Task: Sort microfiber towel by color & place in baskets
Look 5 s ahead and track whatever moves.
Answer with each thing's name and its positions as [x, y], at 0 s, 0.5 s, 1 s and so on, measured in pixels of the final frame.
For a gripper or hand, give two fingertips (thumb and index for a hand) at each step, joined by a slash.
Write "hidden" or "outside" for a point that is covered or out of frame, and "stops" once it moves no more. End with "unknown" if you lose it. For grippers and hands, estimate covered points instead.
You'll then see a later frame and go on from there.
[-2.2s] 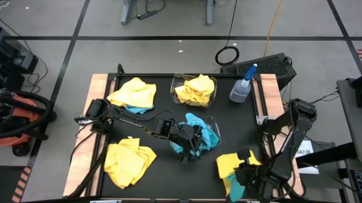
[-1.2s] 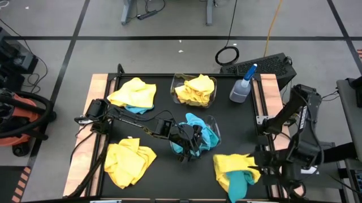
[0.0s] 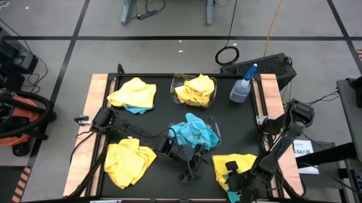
yellow microfiber towel: [233, 167] [232, 167] [232, 166] [232, 165] [233, 167] [233, 178] [236, 173] [232, 167] [226, 162] [223, 158] [219, 154]
teal microfiber towel: [236, 186] [234, 184] [234, 184] [233, 183] [234, 182] [241, 180] [248, 175] [238, 167] [232, 163] [229, 163] [227, 165]
robot's left gripper: [209, 166]/[202, 180] [207, 169]/[200, 183] [206, 171]/[199, 185] [205, 172]/[198, 185] [205, 172]/[198, 186] [204, 172]/[197, 186] [206, 169]/[199, 183] [219, 151]/[216, 168] [223, 157]/[215, 176] [225, 144]/[221, 161] [221, 149]/[221, 150]
robot's right gripper: [227, 191]/[225, 185] [223, 182]/[222, 177] [221, 184]/[219, 178] [220, 180]/[218, 173] [220, 175]/[220, 175] [237, 167]/[237, 167] [242, 157]/[242, 157] [241, 164]/[241, 164] [231, 153]/[231, 153] [220, 137]/[220, 137] [228, 154]/[228, 154]

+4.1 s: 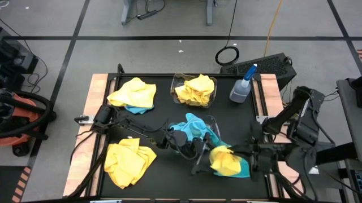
yellow microfiber towel: [225, 161] [222, 157] [219, 153] [214, 151] [209, 150] [213, 132] [209, 95] [197, 75] [187, 64] [183, 65] [184, 77]
teal microfiber towel: [231, 162] [229, 163] [227, 165] [225, 166] [222, 165] [218, 165] stops
hand on the left: outside outside outside outside outside outside outside [170, 191]/[164, 186] [155, 177]/[149, 173] [159, 182]/[153, 178] [177, 197]/[169, 192]
robot's left gripper: [224, 154]/[217, 173] [224, 144]/[222, 158] [219, 148]/[219, 148] [218, 143]/[218, 143] [218, 141]/[218, 141] [221, 115]/[221, 115] [212, 72]/[212, 73] [191, 47]/[191, 47] [179, 37]/[179, 37] [173, 37]/[173, 37] [190, 66]/[190, 66]
robot's right gripper: [228, 149]/[228, 149] [220, 137]/[220, 137] [232, 160]/[232, 160] [230, 166]/[231, 159] [227, 172]/[227, 167] [228, 175]/[229, 172] [228, 175]/[228, 171] [228, 174]/[228, 170] [227, 173]/[227, 169] [226, 172]/[227, 169] [225, 170]/[226, 167]

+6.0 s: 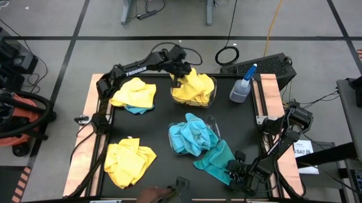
yellow microfiber towel: [191, 83] [193, 86] stops
hand on the left: [171, 192]/[165, 189] [173, 196]/[168, 191] [173, 199]/[167, 194] [175, 194]/[168, 197] [175, 197]/[169, 197] [175, 200]/[169, 197] [175, 202]/[170, 197] outside outside outside outside
robot's left gripper: [186, 75]/[186, 75] [190, 85]/[190, 85] [188, 91]/[187, 93] [187, 81]/[185, 90] [186, 79]/[184, 88] [189, 88]/[189, 89] [191, 94]/[190, 96] [192, 88]/[191, 91] [192, 89]/[190, 93] [190, 109]/[187, 115] [183, 120]/[177, 131]
robot's right gripper: [225, 172]/[225, 169] [225, 172]/[225, 169] [225, 172]/[225, 169] [225, 172]/[225, 169] [225, 172]/[225, 169] [225, 172]/[225, 169] [224, 172]/[225, 169] [224, 171]/[225, 168] [223, 177]/[223, 166] [220, 168]/[222, 157] [218, 168]/[220, 158]

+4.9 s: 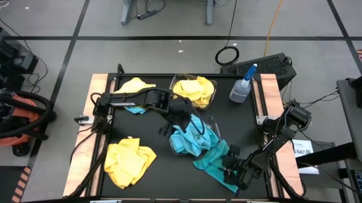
teal microfiber towel: [217, 165] [217, 164] [213, 157] [210, 151] [207, 143] [204, 139] [202, 139] [202, 141] [204, 147] stops
clear plastic basket with blue towels: [195, 135] [195, 135] [195, 135] [195, 135] [195, 135] [195, 135] [195, 135] [195, 138] [195, 142] stops
robot's left gripper: [184, 118]/[178, 129] [182, 127]/[175, 138] [198, 134]/[192, 146] [200, 138]/[194, 150] [200, 142]/[194, 154] [198, 141]/[192, 153] [184, 142]/[178, 154] [177, 141]/[172, 152] [176, 140]/[171, 151] [176, 137]/[171, 148] [170, 128]/[166, 141]
robot's right gripper: [218, 168]/[220, 158] [219, 163]/[219, 160] [218, 164]/[218, 164] [216, 151]/[216, 151] [209, 133]/[209, 133] [202, 125]/[202, 125] [197, 131]/[197, 131] [197, 135]/[197, 134] [201, 138]/[200, 129] [204, 135]/[203, 125] [203, 137]/[202, 128]

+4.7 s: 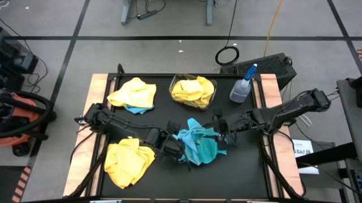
yellow microfiber towel: [128, 160] [128, 160] [128, 160] [128, 160] [128, 160] [128, 160] [129, 159] [132, 156] [145, 134] [165, 103] [183, 86]
robot's left gripper: [176, 134]/[171, 145] [163, 126]/[159, 139] [149, 126]/[146, 140] [139, 140]/[136, 152] [127, 153]/[126, 165] [124, 149]/[124, 160] [125, 157]/[125, 159] [127, 149]/[126, 149] [141, 124]/[141, 125] [160, 93]/[160, 94] [179, 69]/[180, 70]
robot's right gripper: [203, 136]/[202, 127] [204, 138]/[202, 129] [205, 142]/[203, 132] [205, 142]/[204, 133] [205, 142]/[204, 133] [205, 142]/[204, 133] [205, 142]/[204, 133] [205, 142]/[204, 132] [207, 142]/[205, 133] [209, 139]/[208, 130] [213, 141]/[213, 132]

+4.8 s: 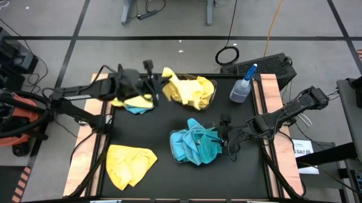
yellow microfiber towel: [180, 88] [188, 82] [191, 84] stops
robot's left gripper: [172, 77]/[172, 78] [187, 64]/[188, 65] [188, 77]/[188, 77] [188, 88]/[188, 88] [188, 80]/[188, 85] [175, 79]/[174, 87] [152, 98]/[152, 106] [146, 126]/[145, 134] [139, 154]/[138, 163] [126, 163]/[129, 174] [127, 159]/[133, 172]
robot's right gripper: [211, 140]/[211, 131] [215, 144]/[215, 135] [218, 146]/[219, 138] [218, 146]/[219, 137] [218, 146]/[219, 137] [218, 146]/[219, 137] [218, 146]/[219, 137] [219, 148]/[220, 139] [220, 152]/[219, 143] [221, 156]/[220, 147] [222, 157]/[221, 147]

